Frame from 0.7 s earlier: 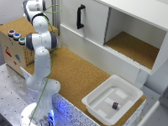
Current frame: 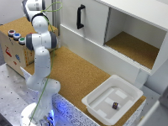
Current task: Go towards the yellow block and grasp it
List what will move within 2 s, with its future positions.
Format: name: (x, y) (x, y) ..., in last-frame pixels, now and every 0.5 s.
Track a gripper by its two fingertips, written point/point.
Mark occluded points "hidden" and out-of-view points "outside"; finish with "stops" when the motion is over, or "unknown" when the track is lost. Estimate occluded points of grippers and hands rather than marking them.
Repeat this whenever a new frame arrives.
gripper: (44, 27)/(39, 23) (43, 24)/(35, 22) (42, 22)/(33, 23) (45, 22)/(37, 25) (46, 25)/(38, 27)

